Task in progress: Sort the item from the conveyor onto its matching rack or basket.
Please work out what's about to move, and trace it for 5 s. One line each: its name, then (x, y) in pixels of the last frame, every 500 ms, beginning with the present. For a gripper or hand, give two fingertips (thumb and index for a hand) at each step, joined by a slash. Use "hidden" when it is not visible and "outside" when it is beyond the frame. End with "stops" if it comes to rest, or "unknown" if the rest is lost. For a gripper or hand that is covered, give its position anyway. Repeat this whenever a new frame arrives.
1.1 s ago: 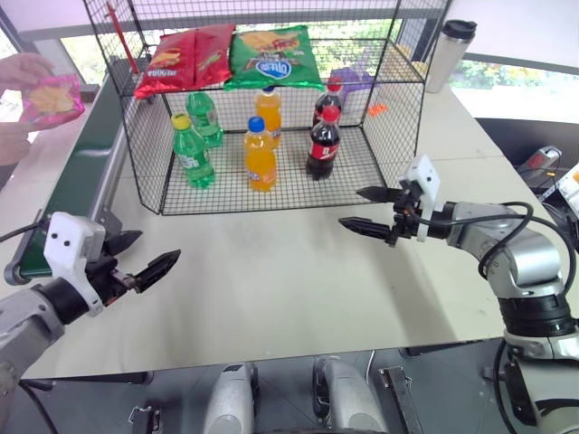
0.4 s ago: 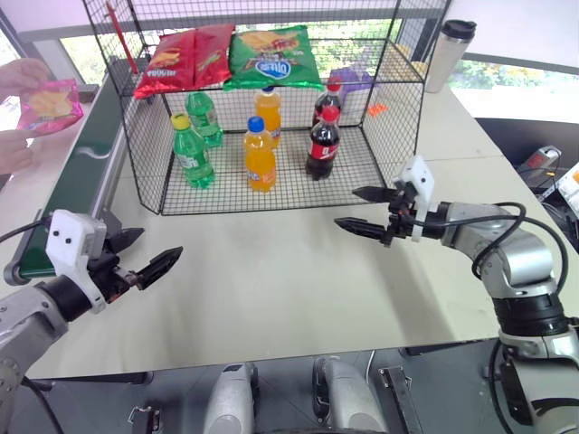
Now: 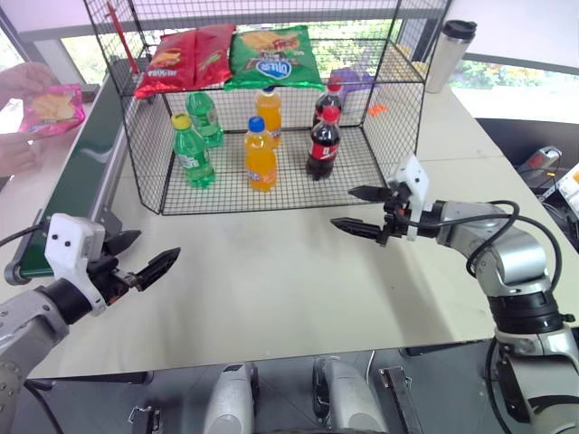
pink chip bag: (52, 109) (50, 97) (94, 78) (101, 107) (89, 134) (78, 164) (66, 194) (58, 185) (47, 173) (65, 168) (140, 150)
left gripper: (140, 232)/(180, 248) (145, 233)/(184, 250) (142, 226)/(182, 242) (138, 228)/(179, 243) outside outside (36, 190)/(43, 213) outside outside (15, 172)/(20, 183) (89, 148)/(95, 158)
right gripper: (348, 192)/(330, 221) (348, 192)/(330, 221) (348, 189)/(330, 219) (325, 175)/(309, 204) (292, 158)/(279, 188) (292, 165)/(279, 198) (292, 172)/(279, 207) (306, 158)/(292, 191) (323, 142)/(308, 172) (332, 132)/(317, 159) (322, 128)/(308, 148)
hand on the left: (43, 89)/(55, 80) (36, 82)/(51, 71) (66, 45)/(74, 35) (56, 39)/(66, 26) outside outside outside outside outside outside outside
hand on the right: (40, 136)/(32, 143) (36, 120)/(31, 129) (75, 89)/(68, 95) outside outside outside outside outside outside outside outside

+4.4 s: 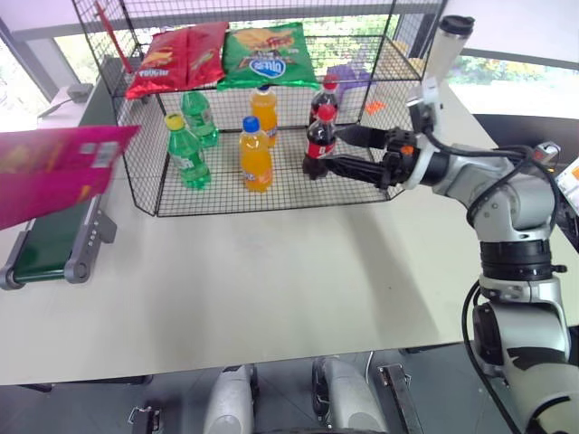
pink chip bag: (50, 172) (125, 154) (200, 136) (258, 122) (272, 130) (413, 50) (419, 23) (383, 20) (356, 31) (341, 45) (337, 51)
left gripper: (0, 176)/(5, 188) (74, 152)/(80, 163) (149, 129)/(154, 138) (207, 109)/(213, 118) (179, 89)/(205, 138) (178, 105)/(204, 139) (184, 116)/(213, 145) (184, 131)/(214, 160) (190, 137)/(220, 164) (189, 141)/(220, 168) (190, 143)/(220, 169)
right gripper: (334, 133)/(318, 161) (324, 129)/(310, 150) (314, 125)/(302, 139) (301, 126)/(293, 134) (311, 125)/(303, 132) (459, 21)/(452, 22) (437, 8)/(435, 5) (387, 22)/(394, 14) (365, 42)/(369, 35) (353, 55)/(356, 48) (353, 58)/(324, 81)

